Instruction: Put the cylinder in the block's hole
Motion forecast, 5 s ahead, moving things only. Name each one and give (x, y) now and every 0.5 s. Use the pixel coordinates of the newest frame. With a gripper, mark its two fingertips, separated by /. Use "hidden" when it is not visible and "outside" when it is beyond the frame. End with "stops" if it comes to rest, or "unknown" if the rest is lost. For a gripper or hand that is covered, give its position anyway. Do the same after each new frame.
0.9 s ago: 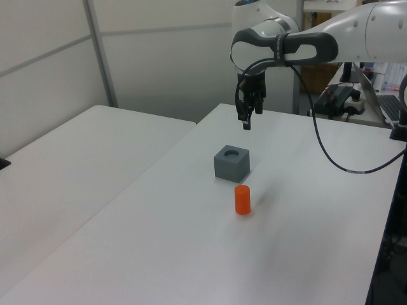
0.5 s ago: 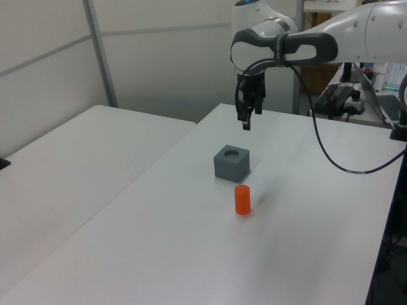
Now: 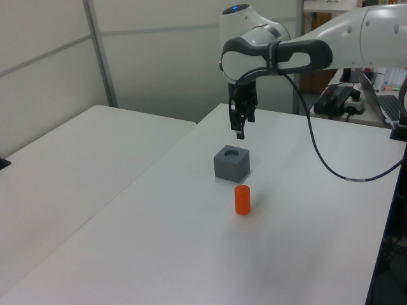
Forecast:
orange cylinder: (242, 200) (242, 200) (242, 200) (242, 200) (242, 199) (226, 163) (224, 142) (231, 140) (236, 142) (234, 143) (232, 144)
gripper: (251, 122)/(241, 138) (249, 140)/(241, 157) (252, 161)/(245, 179) (245, 180)/(240, 199) (244, 188)/(241, 199) (230, 161)/(225, 170) (231, 124)/(224, 131) (236, 131)/(229, 139) (241, 132)/(234, 139) (239, 133)/(232, 140) (237, 134)/(230, 142)

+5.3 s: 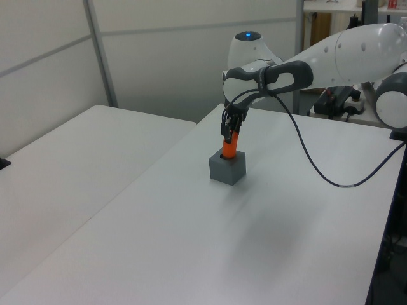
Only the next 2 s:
orange cylinder: (230, 144) (229, 145) (226, 147) (226, 150) (225, 151)
gripper: (235, 135)/(228, 142) (235, 135)/(228, 143) (232, 137)/(225, 145) (233, 132)/(221, 146) (245, 118)/(232, 131)

